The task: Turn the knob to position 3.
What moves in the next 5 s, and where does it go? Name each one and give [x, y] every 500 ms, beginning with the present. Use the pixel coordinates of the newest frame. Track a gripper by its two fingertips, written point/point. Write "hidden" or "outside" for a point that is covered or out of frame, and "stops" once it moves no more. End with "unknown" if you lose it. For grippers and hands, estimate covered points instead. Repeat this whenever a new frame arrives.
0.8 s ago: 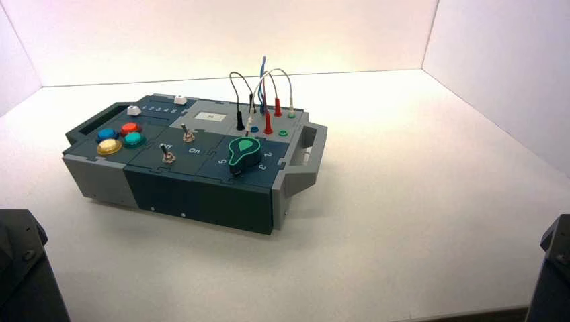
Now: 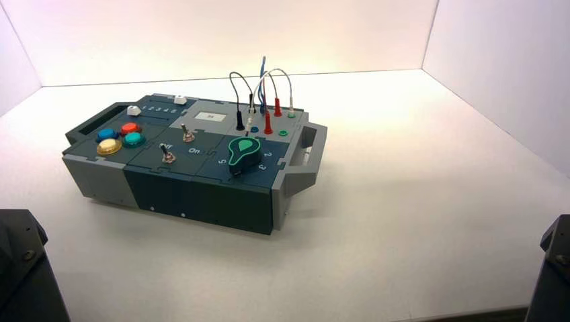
robot's right gripper: outside [254, 20]/[254, 20] [224, 105]/[224, 105] [208, 130]/[209, 130] [214, 157]/[214, 157] [211, 162]/[211, 162] [225, 156]/[225, 156] [228, 163]/[228, 163] [229, 164]/[229, 164] [231, 167]/[231, 167] [233, 169]/[233, 169]

